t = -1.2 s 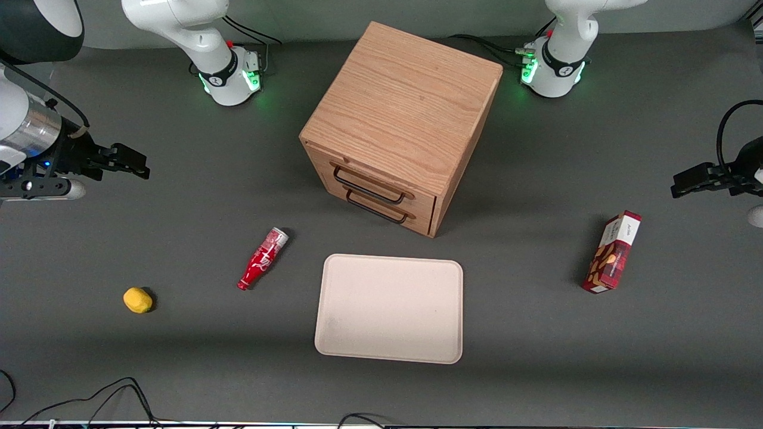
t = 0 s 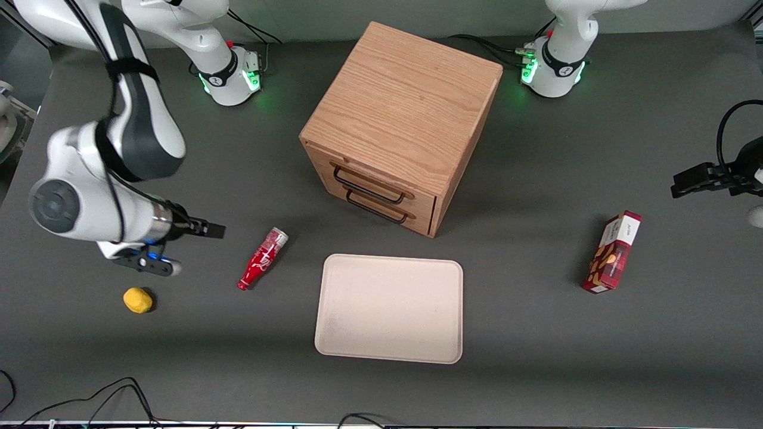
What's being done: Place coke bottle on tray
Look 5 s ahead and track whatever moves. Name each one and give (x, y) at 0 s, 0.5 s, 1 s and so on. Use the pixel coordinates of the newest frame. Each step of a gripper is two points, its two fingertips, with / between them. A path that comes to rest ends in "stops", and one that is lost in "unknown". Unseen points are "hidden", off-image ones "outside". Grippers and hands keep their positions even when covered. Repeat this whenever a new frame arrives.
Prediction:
red coke bottle: (263, 257) (263, 257) (263, 257) (263, 257) (263, 257) (251, 252) (238, 246) (214, 231) (190, 217) (267, 271) (319, 296)
gripper: (187, 222)/(222, 230) (244, 240)/(272, 255) (254, 246)/(279, 263) (255, 248)/(280, 265) (257, 249)/(279, 264) (262, 252)/(275, 263) (257, 253)/(271, 264) (206, 215)/(225, 226) (179, 205)/(200, 216) (267, 264)/(287, 273) (320, 294)/(339, 299)

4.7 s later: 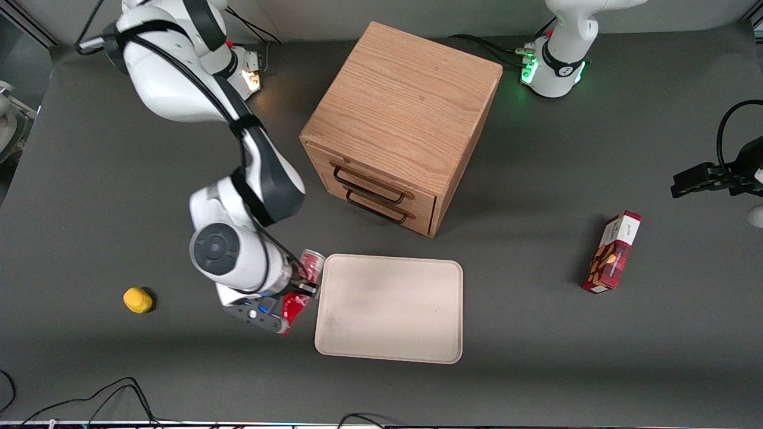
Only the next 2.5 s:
red coke bottle: (299, 290) (330, 299) stops
gripper: (292, 281)/(312, 289) (324, 294)/(342, 297) (326, 292)/(344, 293) (322, 291)/(348, 293) (318, 293)/(351, 295) (291, 279)/(326, 282)

